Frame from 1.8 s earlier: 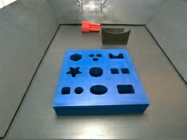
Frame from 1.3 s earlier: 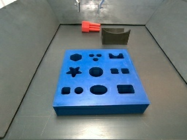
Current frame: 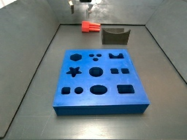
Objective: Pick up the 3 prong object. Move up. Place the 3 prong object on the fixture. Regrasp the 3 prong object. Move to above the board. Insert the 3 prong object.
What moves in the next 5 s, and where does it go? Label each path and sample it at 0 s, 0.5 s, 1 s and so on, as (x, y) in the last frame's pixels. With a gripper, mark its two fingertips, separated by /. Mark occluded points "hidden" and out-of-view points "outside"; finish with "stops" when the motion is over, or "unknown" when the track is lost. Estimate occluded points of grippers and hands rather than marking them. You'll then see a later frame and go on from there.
red three-prong peg: (90, 27) (90, 27) (90, 27) (90, 27) (90, 27) (90, 27) (91, 26) (91, 26) (91, 20) (92, 13) (93, 10)
gripper: (88, 19)/(74, 15) (87, 23)/(76, 18) (85, 28)/(78, 21) (83, 31)/(81, 24) (86, 32)/(86, 25) (85, 31)/(85, 28) (85, 31)/(85, 28) (85, 31)/(85, 28) (86, 26)/(85, 23) (85, 18)/(85, 16) (86, 10)/(85, 7)

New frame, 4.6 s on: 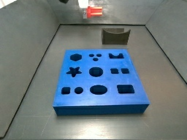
red three-prong peg: (92, 12) (93, 10) (95, 8) (96, 6) (99, 9) (99, 9) (109, 2) (116, 1) (117, 3) (116, 16) (116, 24)
gripper: (86, 17)/(85, 14) (85, 7)/(85, 5) outside (93, 14)/(90, 11) (99, 18)/(94, 16) (100, 17)/(93, 16) (115, 5)/(106, 6) (123, 3)/(114, 5) (124, 4)/(115, 4) (121, 19)/(113, 19) (121, 29)/(113, 29)

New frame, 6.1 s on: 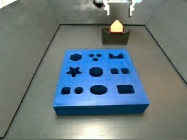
gripper: (130, 18)/(111, 18) (133, 4)/(112, 3) (135, 1)/outside (134, 1)/outside (133, 1)/outside outside outside outside (127, 7)/(107, 6) (124, 20)/(106, 20) (123, 30)/(106, 30)

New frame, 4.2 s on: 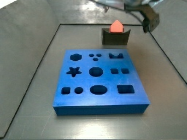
red three-prong peg: (116, 29) (116, 29) (116, 29) (116, 25) (115, 12) (115, 3) hidden hidden hidden hidden hidden
gripper: (125, 13)/(107, 12) (123, 25)/(106, 25) (123, 31)/(107, 31) (119, 30)/(111, 30) (118, 16)/(111, 17) outside outside outside outside outside outside

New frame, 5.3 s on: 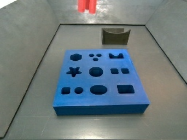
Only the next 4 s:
red three-prong peg: (87, 0) (89, 10) (90, 20) (92, 28) (93, 32) (94, 37) (94, 41) (93, 43) (93, 46)
gripper: outside (94, 5)/(79, 4) (96, 22)/(84, 20) (98, 33)/(89, 30) (96, 38)/(90, 33) (98, 40)/(93, 35) (98, 43)/(93, 38) (99, 43)/(93, 38) (96, 50)/(90, 46)

